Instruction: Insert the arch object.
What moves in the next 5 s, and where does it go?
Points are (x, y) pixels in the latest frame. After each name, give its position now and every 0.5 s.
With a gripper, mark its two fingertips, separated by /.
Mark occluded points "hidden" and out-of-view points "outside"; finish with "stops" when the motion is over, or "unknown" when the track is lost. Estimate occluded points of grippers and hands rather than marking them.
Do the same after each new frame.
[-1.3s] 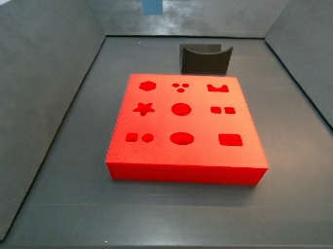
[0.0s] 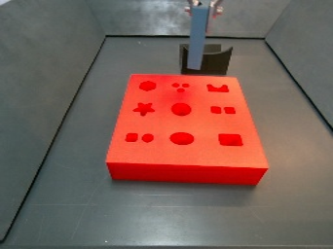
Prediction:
blue arch peg: (197, 37) (210, 42) (221, 46) (229, 50) (231, 54) (233, 56) (232, 59) (228, 61) (225, 65) (222, 75) (217, 85)
gripper: (212, 32)/(191, 30) (229, 35)/(209, 32) (241, 44)/(223, 38) (240, 48)/(226, 40) (237, 55)/(230, 46) (238, 56)/(233, 47) (234, 60)/(232, 51) (230, 63)/(229, 53) (228, 66)/(225, 57) (226, 73)/(223, 63) (218, 90)/(216, 80)

